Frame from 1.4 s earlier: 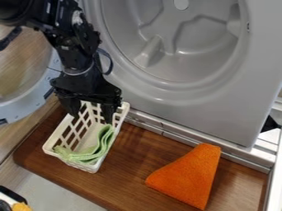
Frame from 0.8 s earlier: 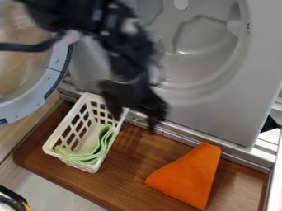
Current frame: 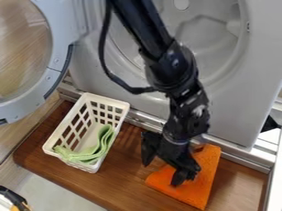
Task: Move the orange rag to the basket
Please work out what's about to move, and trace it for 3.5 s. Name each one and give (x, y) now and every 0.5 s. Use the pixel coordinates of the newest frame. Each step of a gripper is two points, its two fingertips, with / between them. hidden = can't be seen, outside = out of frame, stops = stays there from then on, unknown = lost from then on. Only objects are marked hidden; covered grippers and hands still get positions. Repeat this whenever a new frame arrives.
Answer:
orange rag: (190, 176) (182, 168) (174, 159) (166, 151) (119, 120) (70, 95) (79, 126) (101, 128)
black robot gripper: (145, 166)/(175, 185) (145, 160)/(167, 175) (145, 155)/(159, 165) (145, 150)/(151, 155) (96, 122)/(101, 125) (46, 99)/(52, 101) (61, 115)/(74, 118) (61, 115)/(88, 120)

